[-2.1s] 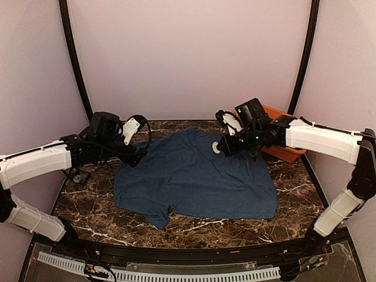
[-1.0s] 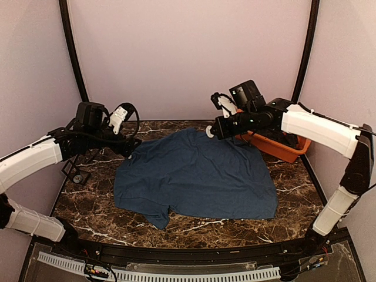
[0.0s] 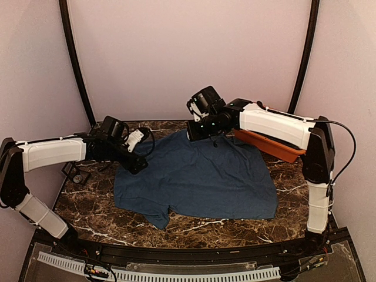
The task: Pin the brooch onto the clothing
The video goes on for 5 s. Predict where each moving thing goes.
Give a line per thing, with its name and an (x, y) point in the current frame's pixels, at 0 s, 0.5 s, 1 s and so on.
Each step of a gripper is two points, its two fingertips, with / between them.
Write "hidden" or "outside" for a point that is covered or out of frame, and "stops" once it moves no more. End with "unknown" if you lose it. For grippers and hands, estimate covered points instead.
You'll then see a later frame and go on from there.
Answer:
round white brooch: (189, 136) (184, 144) (178, 152) (179, 157) (180, 158) (179, 159) (176, 161) (171, 164) (169, 169) (168, 174) (166, 174)
robot's left gripper: (132, 151)/(147, 165) (121, 145)/(139, 155) (129, 146)/(144, 162) (138, 164)/(145, 180) (144, 171)/(148, 182) (146, 173)/(149, 181) (147, 176)/(149, 181) (149, 174)/(149, 174) (154, 176)/(154, 176) (153, 173)/(153, 173) (155, 173)/(155, 173)
robot's right gripper: (191, 134)/(192, 134) (183, 135)/(183, 135) (176, 156)/(177, 156) (183, 156)/(184, 156) (183, 158)/(184, 158) (179, 158)/(180, 158) (179, 158)/(180, 158) (175, 155)/(175, 155) (170, 166)/(171, 166) (169, 174)/(170, 174) (167, 174)/(167, 174)

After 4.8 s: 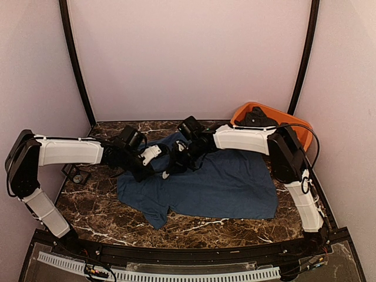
round white brooch: (166, 174) (165, 176) (164, 177) (164, 179) (165, 178) (165, 175) (163, 176) (162, 179) (162, 181) stops
robot's right gripper: (167, 173)/(168, 173) (166, 175)/(167, 175) (165, 174)/(166, 175) (164, 179)/(165, 180) (166, 178)/(166, 178) (166, 173)/(167, 173) (165, 174)/(165, 175) (163, 178)/(164, 178) (163, 179)/(164, 180) stops

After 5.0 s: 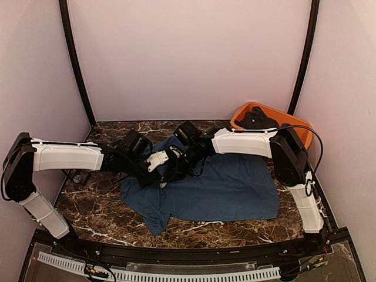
robot's left gripper: (159, 177)/(159, 177) (159, 174)/(159, 175) (161, 176)/(161, 177) (161, 174)/(163, 179) (154, 162)/(163, 180) (152, 167)/(158, 188) (155, 167)/(158, 182) (159, 169)/(160, 182) (161, 174)/(161, 184) (162, 178)/(162, 184) (162, 179)/(162, 185)

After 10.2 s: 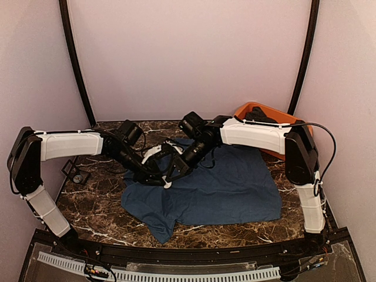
round white brooch: (167, 183) (169, 183) (170, 183) (171, 183) (172, 183) (173, 182) (173, 182) (172, 182) (172, 180) (173, 178) (175, 179)
robot's left gripper: (164, 180)/(164, 184) (166, 180)/(166, 182) (167, 180)/(167, 181) (168, 180)/(168, 181) (169, 180)/(168, 182) (169, 179)/(169, 181) (172, 179)/(172, 182) (172, 168)/(172, 171) stops
robot's right gripper: (167, 181)/(167, 181) (169, 181)/(169, 181) (170, 181)/(170, 181) (171, 181)/(172, 180) (172, 181)/(172, 181) (173, 180)/(173, 180) (175, 180)/(175, 179) (175, 175)/(175, 175) (172, 176)/(173, 176) (174, 176)/(174, 175) (176, 177)/(176, 177)

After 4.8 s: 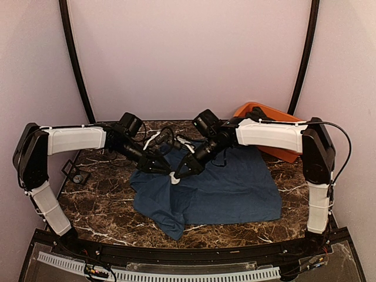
round white brooch: (175, 179) (176, 181) (175, 181) (172, 176) (173, 175) (173, 175) (174, 174) (174, 173) stops
robot's right gripper: (175, 177)/(175, 177) (177, 179)/(177, 179) (176, 179)/(176, 179) (174, 173)/(174, 173) (173, 173)/(174, 173) (174, 173)/(174, 172) (174, 172)/(174, 172) stops

